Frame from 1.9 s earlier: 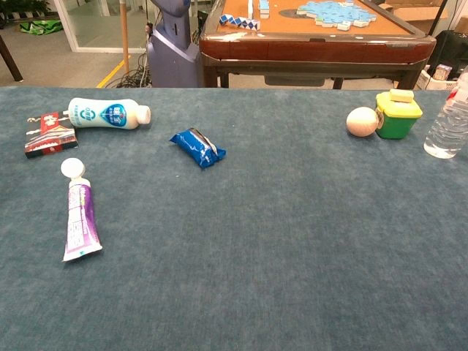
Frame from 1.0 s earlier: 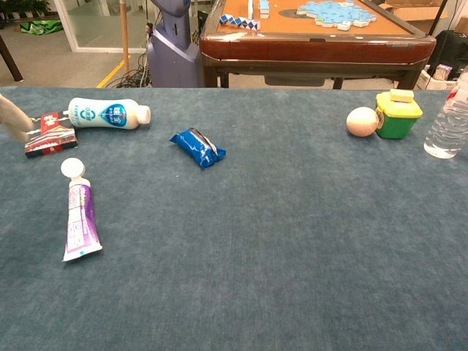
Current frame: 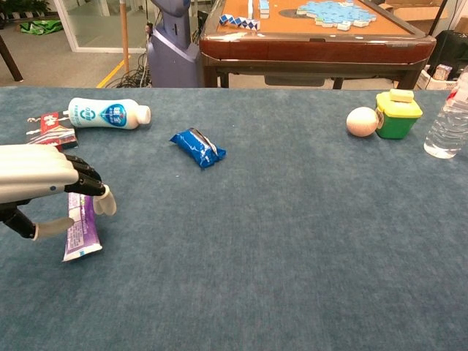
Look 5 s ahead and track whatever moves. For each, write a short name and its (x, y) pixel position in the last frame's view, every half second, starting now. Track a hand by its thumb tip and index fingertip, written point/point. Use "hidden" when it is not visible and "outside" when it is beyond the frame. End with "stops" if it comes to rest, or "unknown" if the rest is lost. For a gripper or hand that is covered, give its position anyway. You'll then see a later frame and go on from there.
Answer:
purple toothpaste tube with white flip cap: (80, 214) (80, 214) (74, 209) (72, 207) (72, 207) (72, 207) (70, 204) (69, 200) (69, 191) stops
left robot hand: (73, 222)/(113, 214) (62, 239)/(101, 232) (30, 222)/(67, 214) (29, 213)/(56, 188) (56, 207)/(67, 172) (71, 209)/(76, 168) (68, 212)/(79, 167) (56, 215)/(73, 159) (51, 196)/(75, 142) (53, 200)/(76, 157) (61, 200)/(74, 174)

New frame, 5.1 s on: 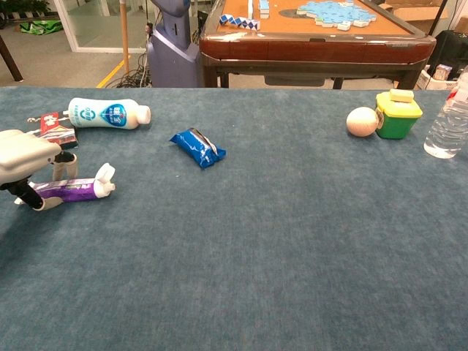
purple toothpaste tube with white flip cap: (69, 190) (68, 190) (67, 188) (79, 176) (116, 165) (142, 148) (165, 148) (176, 154) (170, 150) (167, 138) (170, 131)
left robot hand: (62, 200)/(73, 178) (66, 197)/(67, 180) (59, 197)/(66, 178) (72, 185)/(78, 166) (107, 175)/(114, 154) (132, 158)/(141, 135) (155, 159)/(165, 135) (167, 164)/(176, 142) (159, 158)/(166, 139) (154, 149)/(160, 128) (156, 145)/(162, 123)
right robot hand: outside outside outside outside outside (322, 110)/(276, 56) (239, 121)/(215, 75) (219, 137)/(203, 96) (244, 152)/(227, 114) (243, 151)/(228, 113) (230, 122)/(215, 80)

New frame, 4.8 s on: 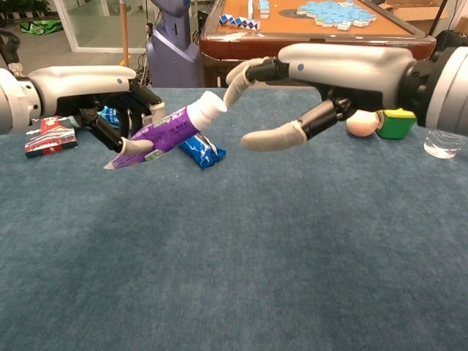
purple toothpaste tube with white flip cap: (167, 132) (174, 129) (181, 119) (181, 113) (184, 107) (187, 102) (186, 95) (181, 86) (180, 79) (179, 75) (178, 70)
left robot hand: (154, 145)/(159, 123) (160, 146)/(165, 122) (169, 136)/(173, 112) (170, 130)/(174, 105) (176, 122)/(176, 96) (180, 115)/(178, 88) (178, 108)/(178, 82) (172, 95)/(174, 72) (167, 90)/(169, 67) (168, 85)/(170, 62) (168, 81)/(170, 57)
right robot hand: (242, 141)/(227, 104) (213, 92)/(197, 44) (167, 72)/(166, 33) (151, 78)/(156, 39) (139, 75)/(148, 36) (127, 69)/(139, 32) (118, 53)/(135, 19) (125, 28)/(143, 10) (128, 2)/(148, 0) (131, 1)/(149, 0) (132, 0)/(149, 0)

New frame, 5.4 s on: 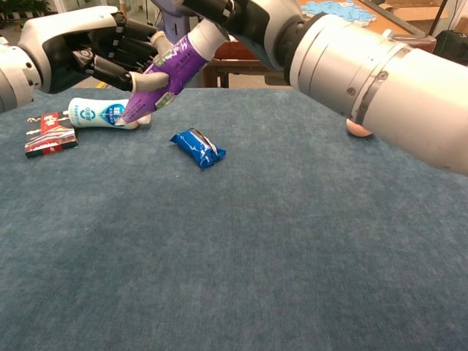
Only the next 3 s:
purple toothpaste tube with white flip cap: (175, 68) (172, 67) (159, 88) (149, 143) (139, 185) (136, 197) (136, 197)
left robot hand: (168, 78)/(170, 55) (165, 77)/(167, 52) (153, 96)/(155, 74) (144, 146)/(151, 129) (127, 175)/(146, 160) outside outside
right robot hand: (126, 0)/(145, 0) (123, 0)/(143, 0) outside outside (324, 5)/(307, 0) (371, 20)/(367, 0) (449, 45)/(467, 0)

